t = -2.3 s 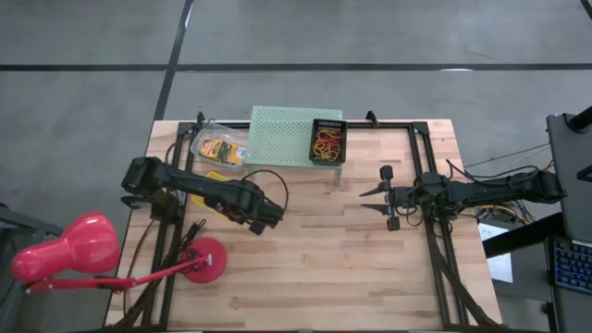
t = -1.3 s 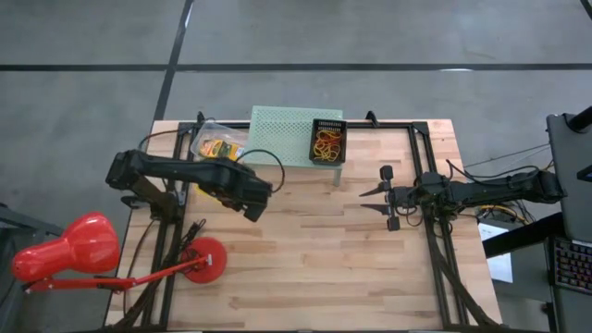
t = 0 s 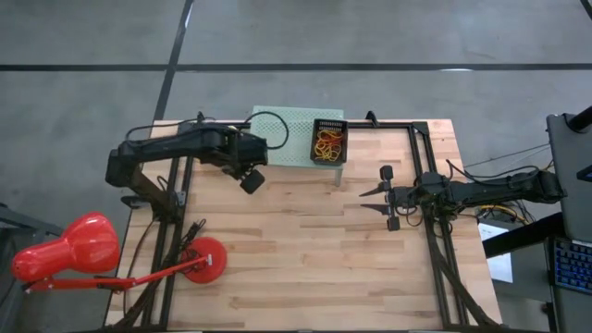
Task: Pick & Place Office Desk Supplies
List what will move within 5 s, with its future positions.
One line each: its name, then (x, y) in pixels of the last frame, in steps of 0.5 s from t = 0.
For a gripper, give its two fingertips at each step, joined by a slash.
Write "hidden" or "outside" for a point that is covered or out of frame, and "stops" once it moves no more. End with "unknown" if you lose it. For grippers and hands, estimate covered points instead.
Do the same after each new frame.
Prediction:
yellow plastic basket: hidden hidden (277, 141) (288, 144) (291, 130) (294, 126) (297, 130) stops
robot's left gripper: (240, 167)/(241, 168) (244, 165)/(245, 166) (262, 162)/(262, 163) (276, 162)/(276, 163) (278, 149)/(278, 150) (281, 146)/(281, 147) (285, 150)/(285, 151) (284, 150)/(284, 153) (284, 147)/(283, 153) (268, 141)/(270, 147) (247, 147)/(251, 151)

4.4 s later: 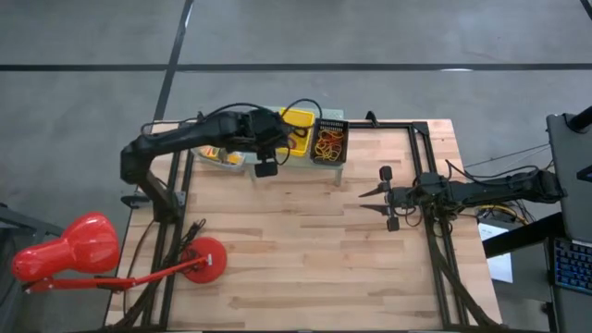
clear plastic bin with crayons: (220, 146) (220, 146) (220, 146) (220, 146) (220, 146) (220, 146) (219, 147) (219, 147) (216, 156) (215, 179) (231, 210)
robot's left gripper: (273, 140)/(274, 147) (252, 145)/(256, 151) (238, 152)/(245, 159) (223, 156)/(232, 168) (228, 153)/(236, 164) (232, 154)/(238, 166) (232, 155)/(237, 165) (231, 162)/(234, 166) (229, 175)/(229, 175) (236, 196)/(236, 197) (249, 235)/(249, 235)

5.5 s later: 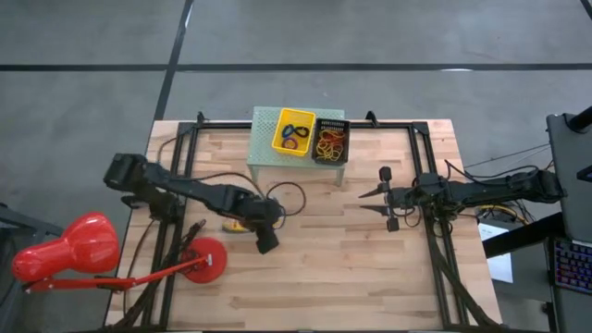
clear plastic bin with crayons: (252, 213) (258, 213) (264, 214) (265, 214) (265, 214) (265, 214) (265, 214) (265, 214) (267, 216) (274, 221) (285, 228)
robot's left gripper: (272, 231)/(272, 232) (289, 232)/(289, 233) (287, 230)/(287, 232) (281, 222)/(284, 229) (253, 200)/(260, 204) (235, 208)/(243, 210) (232, 214)/(242, 216) (234, 212)/(241, 213) (239, 212)/(239, 213) (247, 213)/(247, 213) (259, 212)/(259, 212)

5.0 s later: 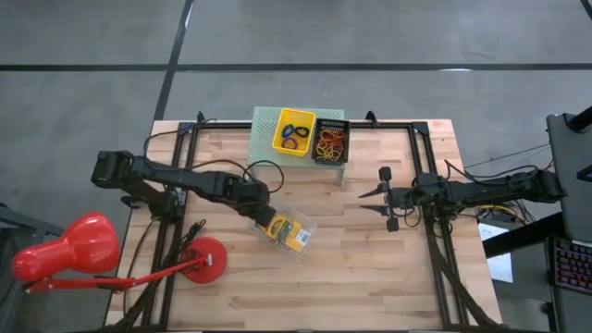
clear plastic bin with crayons: (285, 228) (293, 228) (287, 227) (279, 220) (275, 201) (273, 185) (264, 174) (243, 148) (227, 125) (231, 119) (238, 121)
robot's left gripper: (259, 212)/(259, 212) (269, 211)/(269, 211) (269, 211)/(269, 211) (255, 209)/(255, 209) (247, 200)/(247, 200) (248, 190)/(248, 190) (233, 179)/(233, 179) (218, 167)/(218, 167) (210, 152)/(210, 152) (222, 149)/(222, 149) (227, 151)/(228, 150)

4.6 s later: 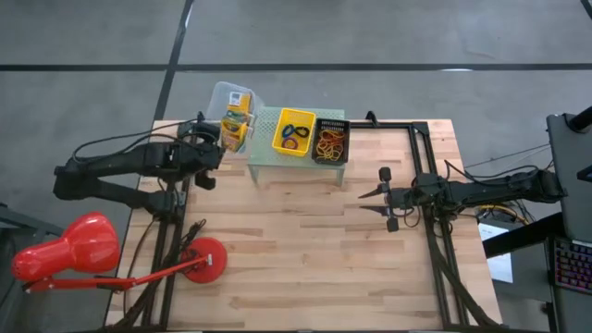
clear plastic bin with crayons: (232, 118) (240, 122) (240, 123) (241, 123) (241, 122) (244, 121) (251, 123) (255, 126) (259, 125) (263, 125) (266, 127)
robot's left gripper: (224, 148)/(224, 148) (227, 151)/(228, 150) (228, 151)/(228, 150) (228, 151)/(228, 150) (230, 149)/(230, 149) (237, 146)/(237, 146) (247, 146)/(247, 146) (248, 148)/(248, 148) (254, 148)/(254, 148) (258, 150)/(258, 150) (260, 152)/(260, 151)

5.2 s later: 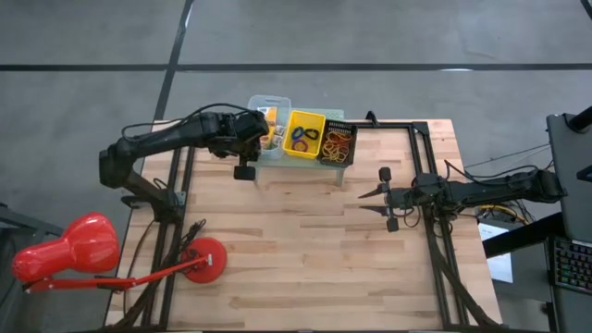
robot's left gripper: (259, 153)/(260, 151) (259, 156)/(260, 150) (260, 155)/(260, 149) (260, 155)/(260, 148) (258, 151)/(258, 144) (252, 153)/(255, 147) (252, 157)/(257, 159) (260, 138)/(265, 142) (288, 168)/(291, 174) (267, 197)/(267, 204) (244, 209)/(244, 216)

